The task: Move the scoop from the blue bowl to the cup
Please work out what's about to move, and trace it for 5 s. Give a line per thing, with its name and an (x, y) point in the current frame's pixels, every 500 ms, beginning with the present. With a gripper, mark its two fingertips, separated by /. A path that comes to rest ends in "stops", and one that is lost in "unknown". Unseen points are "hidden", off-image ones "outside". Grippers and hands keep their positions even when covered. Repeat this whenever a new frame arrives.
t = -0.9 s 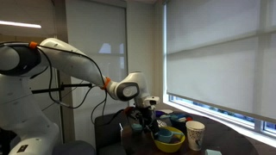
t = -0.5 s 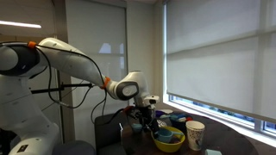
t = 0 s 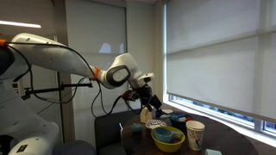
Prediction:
teal measuring scoop: (172, 117) (172, 117) (172, 117) (172, 117) (172, 117) (172, 117) (172, 117) (172, 116) (172, 112) (174, 105) (180, 95)
gripper: (161, 114)/(152, 112) (178, 99)/(168, 97) (181, 101)/(171, 99) (173, 111)/(165, 106) (168, 118)/(160, 111) (168, 118)/(160, 111) (168, 118)/(161, 113) (167, 119)/(163, 116) (165, 116)/(164, 115) (168, 108)/(168, 108) (174, 99)/(173, 99)

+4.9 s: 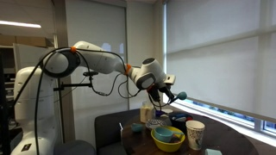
teal measuring scoop: (180, 97) (181, 91) (186, 89) (191, 89) (190, 101) (190, 111) (194, 117) (197, 119) (194, 117) (194, 120) hidden
gripper: (173, 101)/(173, 101) (173, 95)/(173, 94) (175, 93)/(175, 93) (180, 88)/(180, 87) (180, 96)/(180, 95) (180, 105)/(180, 104) (187, 110)/(187, 109) (188, 111)/(189, 110) (185, 108)/(185, 107) (186, 111)/(187, 110) (183, 114)/(188, 108)

